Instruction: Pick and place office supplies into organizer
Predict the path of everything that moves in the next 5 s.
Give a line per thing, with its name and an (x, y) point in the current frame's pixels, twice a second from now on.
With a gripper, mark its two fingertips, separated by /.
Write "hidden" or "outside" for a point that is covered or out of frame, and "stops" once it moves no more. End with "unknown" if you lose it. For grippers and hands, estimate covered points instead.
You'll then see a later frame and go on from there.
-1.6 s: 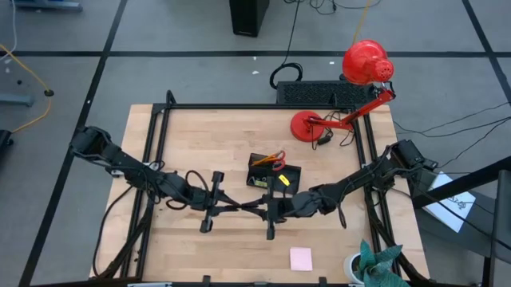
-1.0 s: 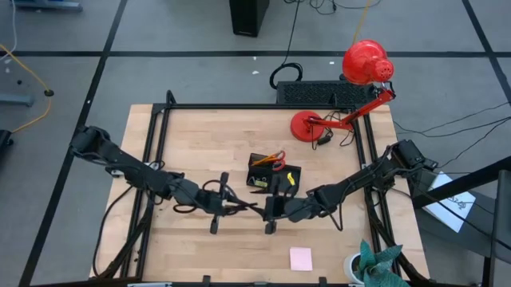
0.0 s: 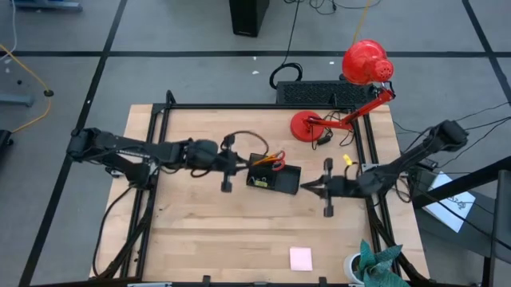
robot's left gripper: (253, 164)/(253, 166) (263, 155)/(263, 156) (270, 161)/(270, 162) (270, 160)/(270, 164) (270, 150)/(269, 165) (239, 190)/(237, 194) (228, 210)/(227, 210) (224, 198)/(223, 199) stops
robot's right gripper: (300, 185)/(300, 185) (314, 175)/(314, 175) (313, 175)/(313, 175) (313, 175)/(313, 175) (313, 175)/(313, 175) (311, 177)/(311, 177) (311, 179)/(311, 179) (307, 177)/(308, 174) (294, 206)/(293, 197) (291, 254)/(288, 241) (297, 275)/(294, 255)

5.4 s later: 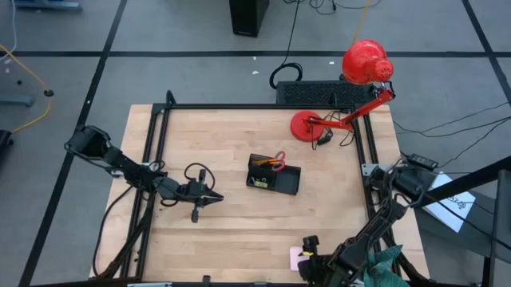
pink sticky note pad: (301, 259) (301, 257) (301, 254) (299, 248) (296, 242) (292, 224) (288, 198) (284, 180) (284, 174) stops
robot's right gripper: (304, 276)/(300, 257) (304, 270)/(300, 253) (302, 258)/(301, 245) (301, 256)/(301, 255) (297, 252)/(297, 252) (294, 233)/(294, 233) (290, 202)/(290, 202) (286, 184)/(286, 184) (285, 178)/(285, 178) (285, 179)/(285, 179) (284, 186)/(285, 182)

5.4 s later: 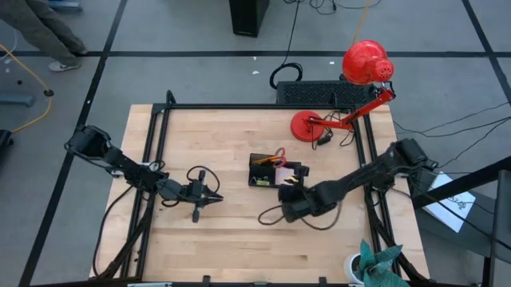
robot's left gripper: (224, 199)/(223, 201) (227, 170)/(227, 172) (237, 145)/(238, 146) (251, 146)/(251, 146) (256, 156)/(256, 157) (252, 145)/(252, 145) (236, 174)/(236, 174) (232, 185)/(232, 185) (225, 163)/(225, 163) (209, 165)/(209, 165) (207, 173)/(207, 173)
robot's right gripper: (283, 186)/(285, 180) (287, 199)/(287, 198) (289, 200)/(289, 200) (293, 195)/(293, 195) (298, 189)/(298, 189) (294, 195)/(294, 195) (297, 192)/(297, 192) (309, 175)/(309, 175) (312, 172)/(312, 172) (315, 169)/(315, 169) (318, 171)/(318, 171)

